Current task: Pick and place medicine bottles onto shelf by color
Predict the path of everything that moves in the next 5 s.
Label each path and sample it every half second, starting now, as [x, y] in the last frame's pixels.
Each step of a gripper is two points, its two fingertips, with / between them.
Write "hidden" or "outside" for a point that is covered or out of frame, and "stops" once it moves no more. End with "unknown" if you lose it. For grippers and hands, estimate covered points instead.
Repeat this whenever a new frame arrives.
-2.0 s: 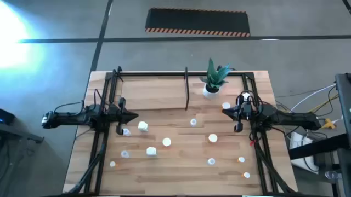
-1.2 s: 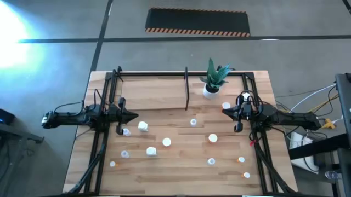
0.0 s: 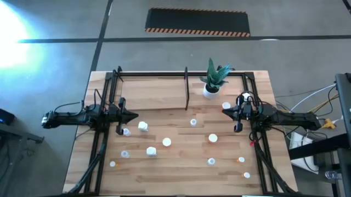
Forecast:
white square bottle: [143, 127] [143, 127] [143, 127] [143, 127] [143, 127] [144, 126] [149, 116] [157, 83] stops
robot's left gripper: [140, 116]/[140, 116] [138, 114]/[138, 114] [143, 108]/[143, 108] [141, 113]/[141, 122] [142, 119]/[141, 130] [144, 122]/[144, 129] [154, 110]/[154, 116] [158, 80]/[159, 85] [157, 79]/[157, 84] [157, 79]/[157, 85] [149, 78]/[151, 87]

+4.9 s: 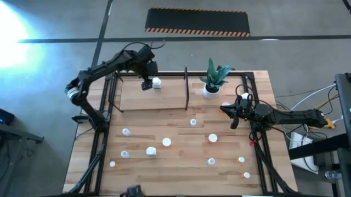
orange pill bottle with white cap: [167, 142] [167, 142] [167, 142] [167, 142] [167, 142] [169, 142] [171, 123] [173, 98] [174, 83] stops
robot's left gripper: [150, 75]/[152, 84] [163, 109]/[161, 120] [169, 134]/[167, 145] [170, 137]/[167, 149] [169, 136]/[168, 146] [171, 138]/[170, 145] [177, 114]/[177, 121] [173, 78]/[176, 84] [172, 78]/[175, 83] [171, 77]/[175, 84] [167, 80]/[170, 90]

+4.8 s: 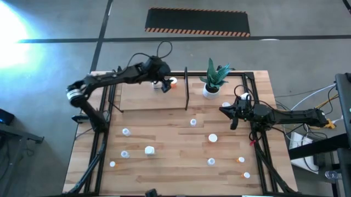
small white round bottle: [193, 123] [193, 123] [193, 123] [193, 123] [193, 123] [193, 123] [189, 122] [179, 122] [172, 123] [172, 123] [175, 124]
robot's left gripper: [168, 72]/[172, 80] [168, 101]/[170, 112] [174, 117]/[176, 127] [175, 114]/[177, 124] [175, 114]/[177, 124] [174, 114]/[177, 124] [173, 115]/[176, 125] [174, 118]/[176, 128] [174, 118]/[176, 127] [174, 119]/[176, 126] [171, 120]/[172, 129]
robot's right gripper: [219, 110]/[219, 110] [218, 111]/[218, 110] [216, 113]/[216, 111] [209, 118]/[211, 110] [196, 125]/[196, 116] [191, 125]/[191, 121] [187, 123]/[187, 119] [177, 123]/[177, 119] [170, 124]/[170, 120] [171, 124]/[171, 119] [173, 125]/[173, 120]

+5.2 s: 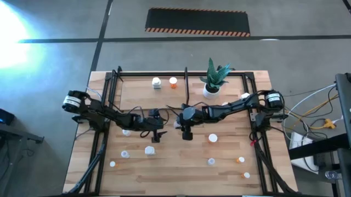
small white round bottle: [177, 125] [174, 127] [172, 129] [172, 129] [169, 125] [155, 104] [143, 86] [143, 83] stops
robot's left gripper: [166, 121]/[167, 131] [166, 118]/[167, 129] [171, 123]/[171, 133] [174, 122]/[175, 132] [175, 126]/[175, 130] [160, 108]/[161, 112] [140, 81]/[143, 83] [144, 80]/[147, 82] [142, 81]/[148, 85] [135, 80]/[142, 85] [149, 90]/[152, 99]
robot's right gripper: [176, 126]/[176, 122] [172, 129]/[172, 125] [175, 129]/[174, 120] [193, 127]/[194, 120] [199, 127]/[200, 119] [199, 128]/[199, 120] [198, 128]/[199, 120] [198, 128]/[199, 120] [198, 128]/[199, 120] [203, 124]/[205, 116] [227, 112]/[231, 107]

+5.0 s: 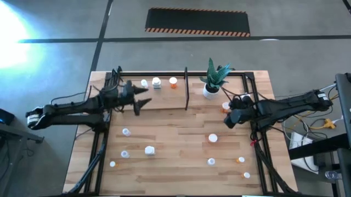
orange pill bottle with white cap: [225, 107] [225, 107] hidden hidden hidden hidden hidden [159, 126] stops
robot's left gripper: [149, 90]/[152, 99] [154, 97]/[156, 106] [155, 99]/[157, 107] [155, 99]/[157, 108] [152, 102]/[155, 110] [151, 111]/[153, 119] [149, 112]/[151, 120] [151, 115]/[152, 124] [159, 120]/[159, 130] [163, 120]/[163, 129] [159, 120]/[160, 129]
robot's right gripper: [227, 112]/[231, 107] [224, 108]/[232, 101] [222, 108]/[229, 102] [214, 110]/[218, 105] [181, 128]/[183, 121] [162, 129]/[163, 123] [159, 127]/[159, 120] [170, 127]/[170, 115] [179, 131]/[180, 120] [183, 131]/[185, 120] [183, 132]/[184, 121]

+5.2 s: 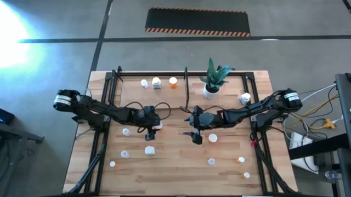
orange pill bottle with white cap: [159, 126] [166, 119] [175, 91] stops
robot's left gripper: [160, 121]/[160, 129] [169, 113]/[170, 120] [176, 88]/[178, 93] [172, 87]/[175, 93] [172, 86]/[176, 93] [167, 86]/[171, 95] [154, 127]/[154, 139] [135, 153]/[138, 165] [123, 155]/[128, 165] [118, 147]/[125, 157] [106, 162]/[111, 172]
robot's right gripper: [184, 132]/[185, 121] [190, 133]/[191, 121] [195, 132]/[197, 121] [195, 132]/[197, 121] [195, 132]/[197, 121] [197, 132]/[199, 121] [195, 135]/[196, 124] [197, 154]/[195, 141] [208, 154]/[206, 141] [206, 151]/[206, 138] [206, 152]/[205, 139]

